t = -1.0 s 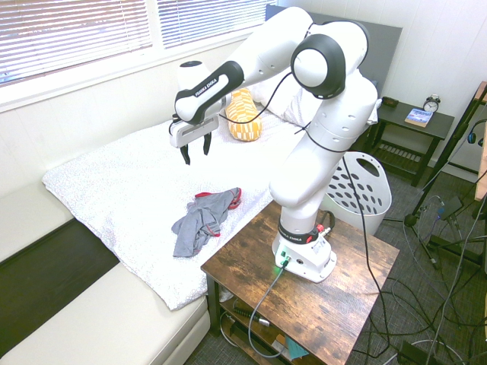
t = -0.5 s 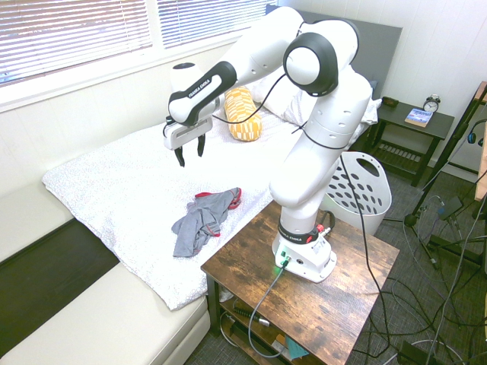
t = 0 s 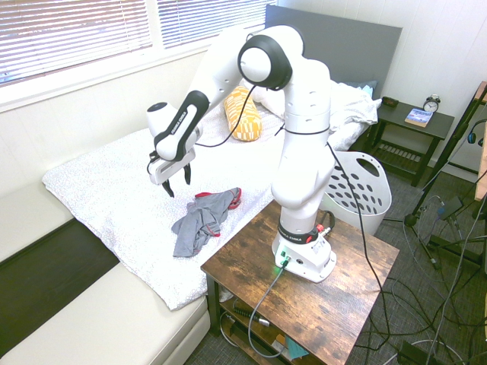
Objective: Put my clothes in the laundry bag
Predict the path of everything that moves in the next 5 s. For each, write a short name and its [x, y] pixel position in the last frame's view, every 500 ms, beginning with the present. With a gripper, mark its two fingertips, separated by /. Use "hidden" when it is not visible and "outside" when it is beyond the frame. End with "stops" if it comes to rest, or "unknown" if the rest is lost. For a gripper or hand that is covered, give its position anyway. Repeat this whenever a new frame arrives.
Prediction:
gray garment with red trim: [205, 219] [205, 219] [205, 219] [205, 219] [206, 219] [208, 220] [208, 220] [208, 220] [204, 209] [198, 194] [215, 159]
robot gripper: [173, 197]/[189, 184] [172, 219]/[185, 204] [173, 229]/[185, 214] [181, 234]/[192, 219] [189, 235]/[202, 220] [197, 236]/[210, 221] [197, 236]/[208, 223] [199, 233]/[206, 226] [195, 209]/[200, 206] [186, 176]/[193, 174] [210, 127]/[217, 126]

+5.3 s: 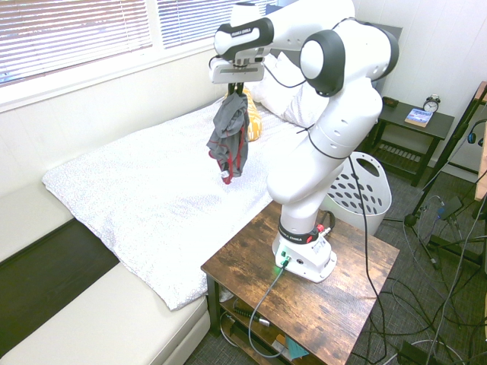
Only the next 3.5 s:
gray garment with red trim: [230, 135] [275, 118] [317, 117] [340, 150] hidden hidden hidden hidden
robot gripper: [231, 97]/[239, 97] [281, 75]/[289, 76] [323, 73]/[332, 74] [342, 111]/[350, 112] [329, 135]/[339, 136] [297, 131]/[312, 132] [265, 127]/[285, 128] [203, 138]/[223, 135]

